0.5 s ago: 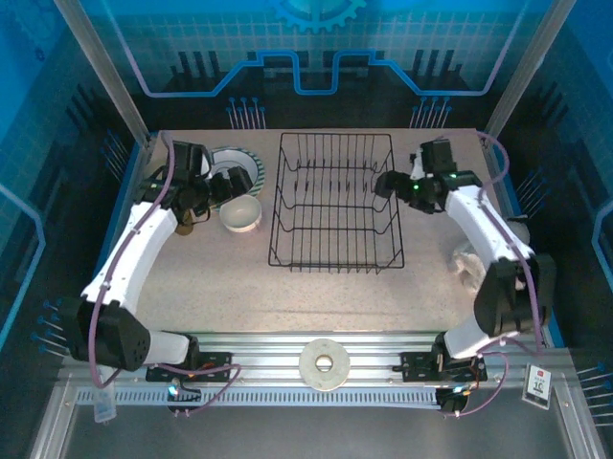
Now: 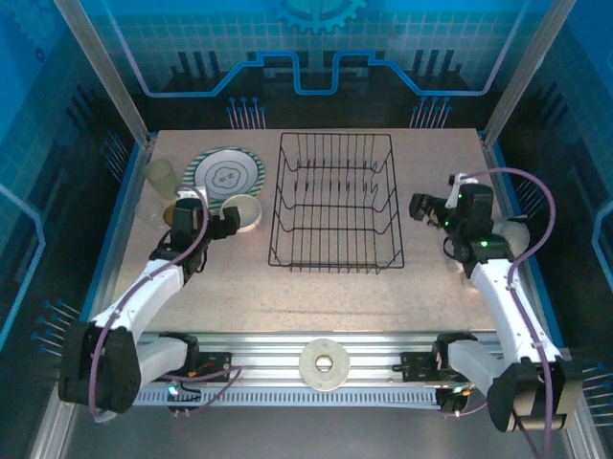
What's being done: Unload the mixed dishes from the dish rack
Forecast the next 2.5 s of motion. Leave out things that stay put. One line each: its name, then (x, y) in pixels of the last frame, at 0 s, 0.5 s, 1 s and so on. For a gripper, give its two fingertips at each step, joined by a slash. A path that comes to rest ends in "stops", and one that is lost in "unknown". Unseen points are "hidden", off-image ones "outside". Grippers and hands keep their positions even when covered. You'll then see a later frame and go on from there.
robot's right gripper: (419, 198)/(453, 206) (410, 218)/(443, 218) (405, 218)/(437, 216) (401, 216)/(432, 214) (400, 215)/(432, 212) unknown

